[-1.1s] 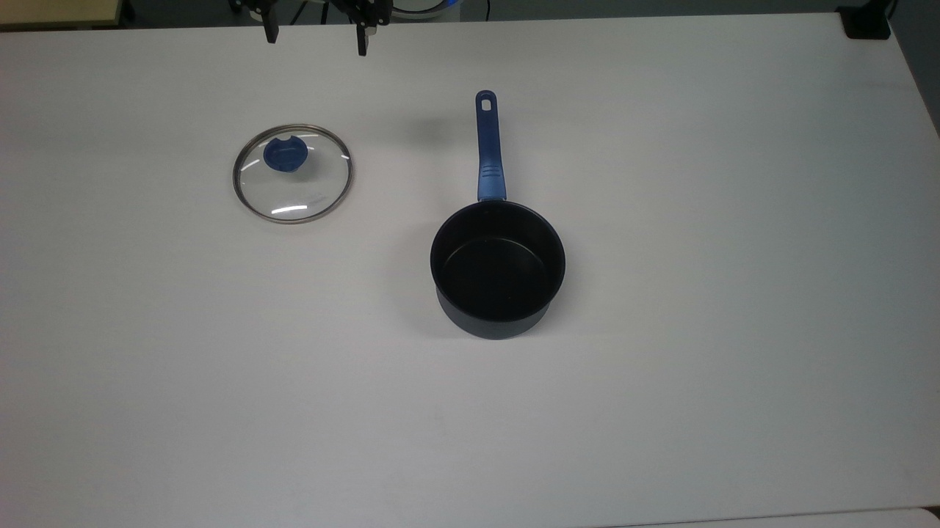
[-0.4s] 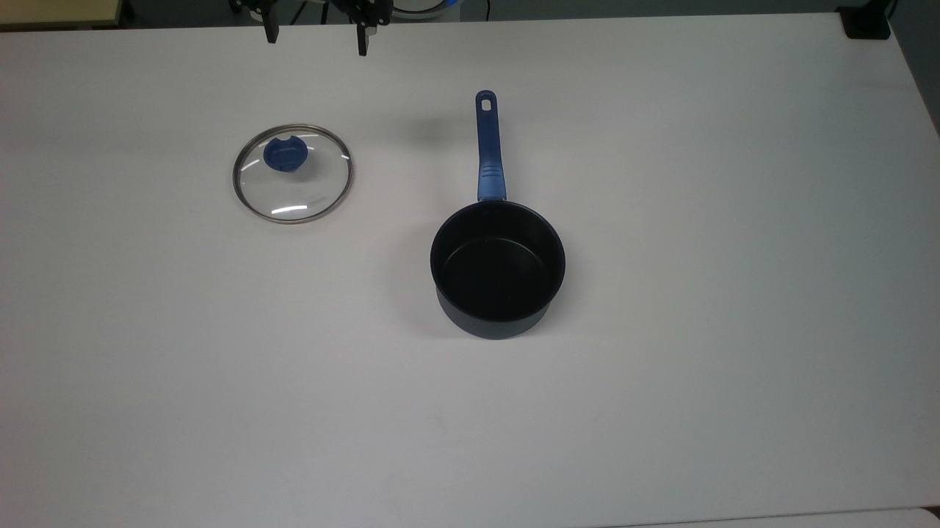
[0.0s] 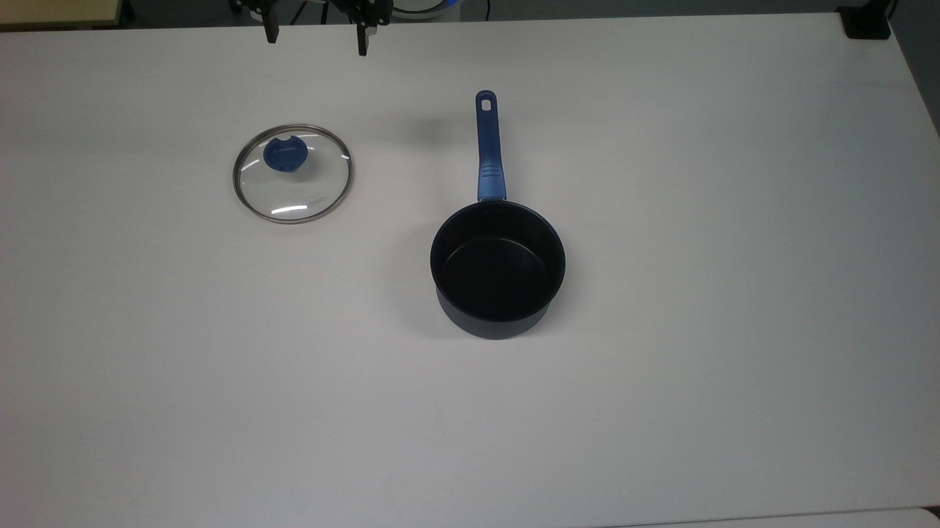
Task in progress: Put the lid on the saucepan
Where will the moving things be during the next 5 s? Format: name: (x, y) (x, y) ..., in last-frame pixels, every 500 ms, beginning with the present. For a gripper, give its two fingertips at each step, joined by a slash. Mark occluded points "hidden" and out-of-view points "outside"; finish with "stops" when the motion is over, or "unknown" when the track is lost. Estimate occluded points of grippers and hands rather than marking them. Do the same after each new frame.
glass lid with blue knob: (292, 173) (292, 173) (292, 173) (292, 173) (294, 173) (292, 171) (288, 165) (380, 199) (468, 242) (502, 256) (510, 256)
robot gripper: (272, 41)/(363, 54) (261, 40)/(351, 52) (233, 47)/(318, 49) (251, 119)/(325, 120) (263, 156)/(324, 156) (260, 159)/(313, 162) (255, 152)/(309, 157) (348, 175)/(405, 189) (441, 213)/(494, 232) (477, 226)/(530, 247) (476, 226)/(542, 253)

